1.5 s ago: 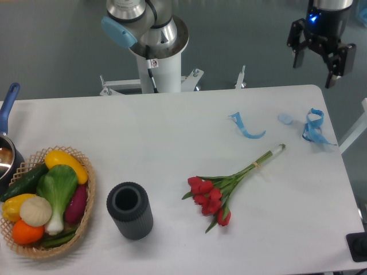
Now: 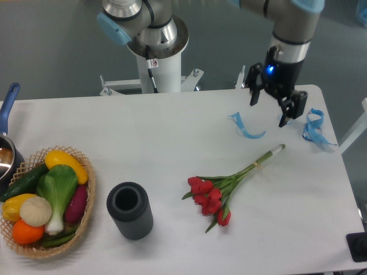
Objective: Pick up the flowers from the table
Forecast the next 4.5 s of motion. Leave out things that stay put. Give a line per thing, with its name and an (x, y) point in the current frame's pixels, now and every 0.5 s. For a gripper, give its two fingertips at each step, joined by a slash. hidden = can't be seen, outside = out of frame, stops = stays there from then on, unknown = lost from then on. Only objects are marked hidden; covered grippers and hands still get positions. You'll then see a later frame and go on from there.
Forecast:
red tulip bouquet: (226, 187) (226, 187) (226, 187) (226, 187) (226, 187) (226, 200) (222, 198) (207, 188) (185, 164) (186, 158)
gripper: (278, 125)/(252, 106) (275, 157)/(249, 138) (265, 175)/(241, 156) (257, 184)/(234, 164) (252, 185)/(236, 171) (247, 180)/(244, 177) (250, 176)/(247, 174) (229, 168)/(226, 166) (203, 155)/(199, 152) (205, 154)/(201, 151)

